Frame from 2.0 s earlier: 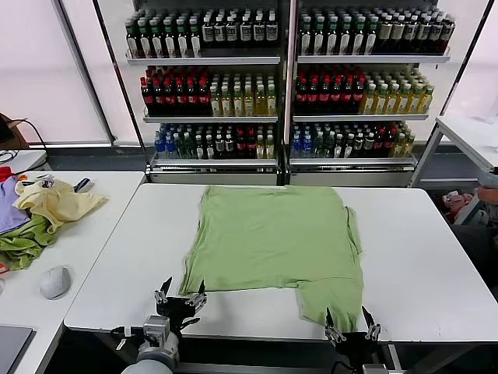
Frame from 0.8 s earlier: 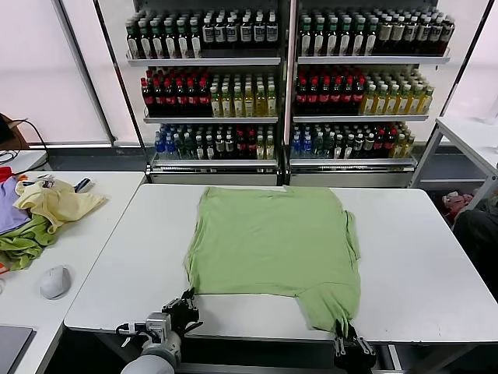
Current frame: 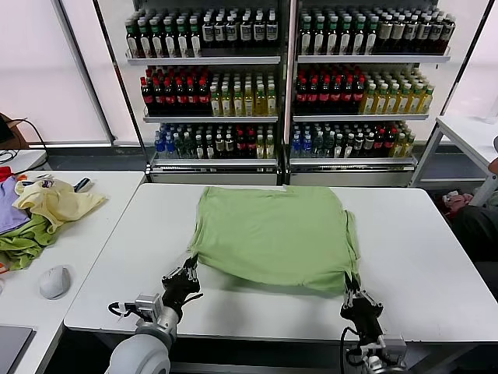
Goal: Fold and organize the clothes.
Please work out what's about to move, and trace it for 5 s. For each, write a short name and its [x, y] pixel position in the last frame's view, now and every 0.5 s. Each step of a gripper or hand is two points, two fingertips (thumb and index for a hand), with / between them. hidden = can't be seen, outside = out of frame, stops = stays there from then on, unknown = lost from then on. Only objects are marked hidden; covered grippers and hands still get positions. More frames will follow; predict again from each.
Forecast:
light green polo shirt: [276, 237] [275, 227] [275, 225] [275, 224] [275, 225] [275, 227] [275, 229] [276, 242] [278, 259] stops
gray handheld controller: [496, 144] [491, 144] [490, 150] [488, 156] [490, 160] [493, 163] [495, 165] hidden hidden hidden [482, 135]
human hand: outside [496, 138]/[475, 160] [496, 144]/[473, 164] [496, 150]/[470, 168] [496, 154]/[473, 173] [496, 158]/[478, 179] [496, 161]/[482, 184] outside outside outside [490, 121]/[461, 146]
robot's left gripper: [195, 253]/[197, 253] [198, 237]/[200, 237] [202, 233]/[204, 233] [190, 234]/[204, 236] [185, 241]/[208, 243] [196, 246]/[202, 246] [195, 251]/[197, 251] [195, 273]/[197, 274] [182, 287]/[192, 287] [165, 250]/[193, 251] [186, 222]/[214, 224]
robot's right gripper: [348, 266]/[345, 266] [346, 238]/[344, 239] [341, 225]/[338, 226] [350, 228]/[329, 231] [359, 246]/[334, 247] [346, 261]/[338, 261] [344, 266]/[341, 266] [352, 287]/[349, 287] [372, 283]/[353, 285] [379, 248]/[345, 251] [363, 215]/[334, 217]

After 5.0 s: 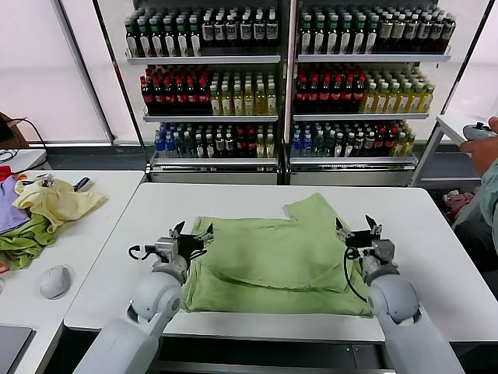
light green polo shirt: [279, 263] [278, 262] [276, 262] [275, 262] [274, 260] [272, 261] [272, 268] [272, 276] [272, 277] [272, 277] [258, 273]
gray handheld controller: [482, 135] [476, 141] [470, 148] [465, 154] [478, 143] [489, 141] [492, 155] [491, 165] [488, 175] [480, 190] [456, 168]
human hand: [490, 121]/[461, 146] [482, 127]/[457, 154] [474, 133]/[453, 161] [466, 139]/[449, 168] [481, 129]/[462, 159] [493, 131]/[473, 159] [496, 147]/[477, 172] [496, 157]/[475, 180] [493, 167]/[474, 190] [482, 179]/[467, 207] [458, 155]/[437, 184]
robot's left gripper: [186, 222]/[214, 224] [189, 219]/[215, 221] [192, 224]/[214, 225] [201, 229]/[208, 229] [200, 227]/[202, 227] [195, 223]/[197, 223] [196, 241]/[198, 241] [191, 255]/[200, 256] [177, 258]/[204, 258] [182, 270]/[200, 269] [175, 267]/[178, 266]
robot's right gripper: [363, 215]/[334, 217] [349, 201]/[324, 203] [333, 201]/[312, 203] [321, 210]/[315, 210] [321, 208]/[319, 208] [331, 203]/[329, 203] [338, 221]/[336, 221] [343, 242]/[334, 243] [357, 250]/[330, 251] stops

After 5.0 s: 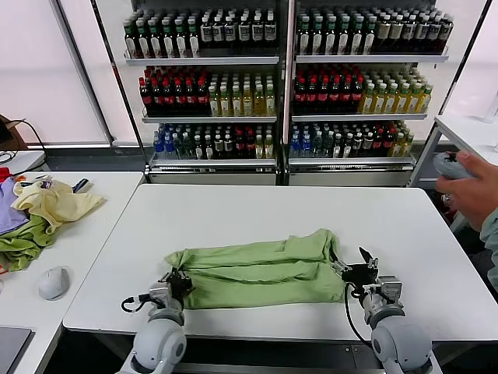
light green polo shirt: [258, 273] [231, 266] [227, 263] [240, 264] [252, 264] [252, 264] [252, 264] [249, 264] [239, 262] [174, 242] [153, 232]
gray handheld controller: [456, 168] hidden hidden hidden hidden [486, 161] [493, 175] [486, 175] [472, 157] [487, 97] hidden
human hand: [458, 155]/[437, 184] outside outside outside outside [493, 153]/[468, 171] [496, 168]/[480, 192] [478, 167]/[474, 192] [449, 155]/[462, 178] [483, 91]/[470, 122] outside
robot's left gripper: [175, 267]/[178, 266] [137, 234]/[139, 233] [203, 222]/[205, 220] [255, 228]/[257, 226] [261, 237]/[277, 233] [210, 241]/[237, 238] [197, 258]/[222, 259] [205, 263]/[214, 264] [205, 256]/[207, 255] [144, 221]/[145, 220] [160, 202]/[162, 201]
robot's right gripper: [359, 249]/[329, 251] [357, 246]/[327, 248] [355, 245]/[325, 248] [353, 245]/[324, 248] [353, 245]/[324, 248] [351, 245]/[321, 248] [351, 245]/[321, 248] [350, 244]/[320, 247] [351, 243]/[321, 246] [350, 238]/[320, 241] [350, 236]/[320, 239]

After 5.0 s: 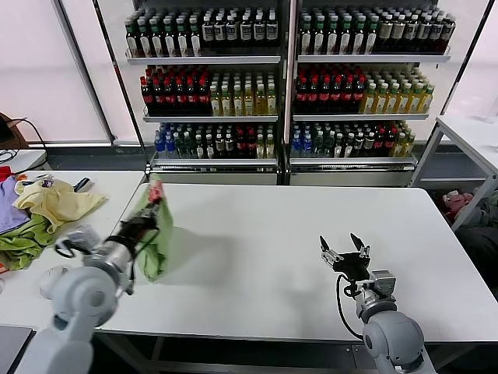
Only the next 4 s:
light green polo shirt: [153, 232] [223, 236] [252, 245] [252, 245] [253, 244] [264, 240] [289, 232] [293, 230] [293, 230]
robot's left gripper: [160, 202]/[162, 201] [255, 222]/[257, 222] [289, 225]/[306, 232] [232, 215]/[262, 222] [199, 232]/[231, 235] [195, 242]/[227, 245] [196, 244]/[229, 248] [196, 246]/[229, 251] [196, 248]/[229, 253]
robot's right gripper: [350, 236]/[320, 239] [352, 234]/[322, 236] [348, 234]/[319, 236] [323, 236]/[295, 237] [302, 236]/[281, 235] [299, 233]/[294, 233] [331, 214]/[324, 215] [361, 216]/[336, 219] [374, 237]/[341, 239]

